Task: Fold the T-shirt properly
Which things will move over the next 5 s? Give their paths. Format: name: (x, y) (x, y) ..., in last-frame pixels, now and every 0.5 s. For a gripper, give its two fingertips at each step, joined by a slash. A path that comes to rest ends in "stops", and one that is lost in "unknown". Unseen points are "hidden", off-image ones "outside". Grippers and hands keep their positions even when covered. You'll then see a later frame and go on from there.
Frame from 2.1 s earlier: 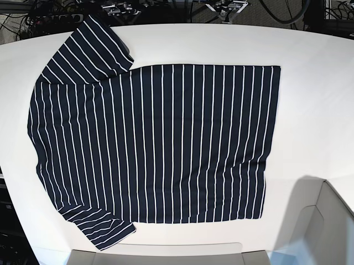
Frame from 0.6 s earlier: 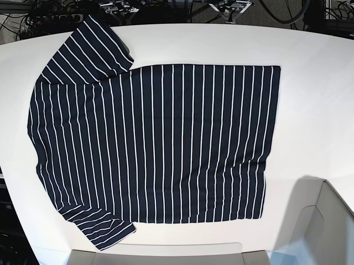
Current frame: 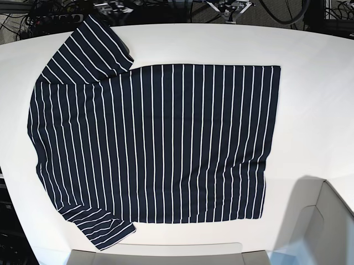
left gripper: (113, 23)/(121, 23) outside outside outside outside (44, 34)/(50, 34) (55, 47)/(61, 44) (64, 58)/(71, 55) (73, 58)/(80, 55) (82, 57)/(88, 55) (82, 59)/(88, 57)
right gripper: (226, 20)/(232, 20) outside outside (269, 18)/(278, 18) (269, 25)/(279, 26) (270, 36)/(280, 36) (270, 36)/(280, 36) (271, 41)/(280, 41) (276, 61)/(284, 62) (281, 82)/(287, 83) (273, 81)/(279, 82)

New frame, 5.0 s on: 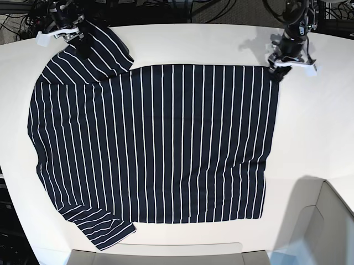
navy T-shirt with white stripes: (147, 139) (147, 139) (159, 127) (164, 124) (163, 138) (164, 146) (163, 150) (163, 154) stops
left gripper: (82, 59)/(88, 57) (78, 55)/(82, 54) (67, 46)/(71, 45) (63, 54)/(66, 53) (61, 84)/(64, 83) (65, 116)/(68, 114) (66, 130)/(69, 128) (67, 143)/(71, 142) (66, 144)/(71, 142) (64, 143)/(73, 140) (69, 124)/(75, 121)
right gripper: (273, 81)/(279, 82) (268, 88)/(272, 89) (284, 67)/(288, 68) (293, 71)/(296, 72) (293, 99)/(296, 100) (292, 111)/(295, 112) (289, 126)/(292, 127) (286, 140)/(290, 142) (280, 140)/(284, 142) (282, 137)/(287, 139) (263, 127)/(268, 130)

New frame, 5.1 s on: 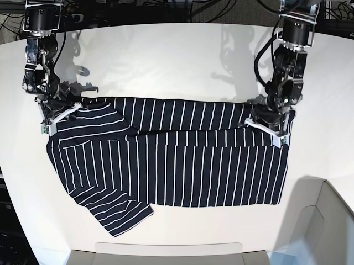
navy T-shirt with white stripes: (163, 155) (166, 141) (169, 125) (170, 108) (163, 99) (161, 97) (160, 96) (157, 94) stops
left gripper: (70, 119)/(75, 116) (77, 97)/(80, 94) (73, 88)/(76, 86) (69, 79)/(72, 77) (53, 76)/(59, 73) (40, 113)/(47, 110) (48, 121)/(54, 117) (60, 118)/(65, 115) (57, 145)/(64, 139) (66, 175)/(74, 168) (92, 175)/(96, 165)
right gripper: (258, 125)/(263, 128) (266, 108)/(269, 109) (264, 75)/(268, 76) (262, 40)/(265, 41) (280, 65)/(285, 67) (291, 92)/(298, 94) (290, 101)/(296, 103) (285, 105)/(292, 107) (283, 109)/(289, 111) stops

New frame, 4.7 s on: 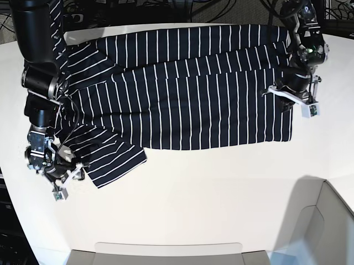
navy T-shirt with white stripes: (157, 93) (157, 94) (157, 94) (157, 94) (156, 94) (157, 97) (156, 97) (155, 88) (153, 80) (152, 77) (151, 75)
left gripper: (77, 179)/(84, 171) (102, 172)/(103, 161) (101, 170)/(102, 158) (99, 169)/(101, 157) (101, 170)/(103, 164) (92, 179)/(94, 175) (77, 179)/(80, 176) (66, 159)/(69, 156) (55, 138)/(59, 136) (51, 125)/(55, 123) (49, 114)/(53, 112)
right gripper: (281, 109)/(288, 110) (281, 109)/(288, 110) (289, 141)/(293, 147) (282, 131)/(286, 139) (276, 135)/(280, 140) (277, 135)/(281, 139) (282, 129)/(285, 133) (284, 116)/(287, 119) (286, 103)/(289, 106) (285, 89)/(288, 92) (283, 75)/(287, 78)

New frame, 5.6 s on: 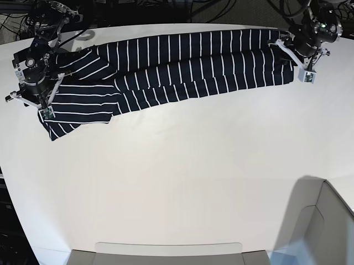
navy T-shirt with white stripes: (150, 72) (152, 75) (152, 78) (154, 81) (185, 81) (194, 76) (175, 78) (171, 78) stops
left gripper: (47, 101)/(51, 99) (47, 100)/(52, 97) (47, 100)/(53, 96) (46, 102)/(55, 98) (45, 106)/(62, 98) (46, 107)/(63, 98) (47, 106)/(64, 98) (47, 106)/(64, 97) (55, 110)/(71, 104) (62, 100)/(76, 97) (76, 92)/(87, 86)
right gripper: (281, 59)/(284, 62) (281, 66)/(284, 70) (279, 76)/(282, 79) (280, 87)/(282, 90) (314, 81)/(316, 84) (313, 83)/(316, 86) (260, 94)/(263, 97) (225, 96)/(229, 99) (226, 88)/(231, 98) (232, 86)/(236, 96) (233, 84)/(237, 94)

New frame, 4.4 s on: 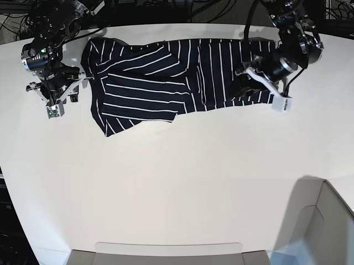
navy T-shirt with white stripes: (170, 78) (170, 78) (170, 78) (184, 78) (170, 84) (144, 92) (142, 92) (139, 92) (147, 93) (154, 93) (143, 96)
left gripper: (60, 103)/(75, 100) (72, 91)/(84, 84) (93, 100)/(102, 91) (118, 102)/(124, 94) (100, 109)/(105, 102) (63, 114)/(67, 107) (66, 108)/(72, 102) (64, 104)/(71, 98) (83, 112)/(88, 106) (102, 120)/(106, 114) (84, 123)/(88, 118)
right gripper: (232, 86)/(236, 97) (233, 84)/(237, 94) (233, 83)/(237, 93) (233, 82)/(237, 91) (233, 79)/(237, 88) (232, 76)/(236, 84) (249, 68)/(253, 76) (246, 71)/(250, 78) stops

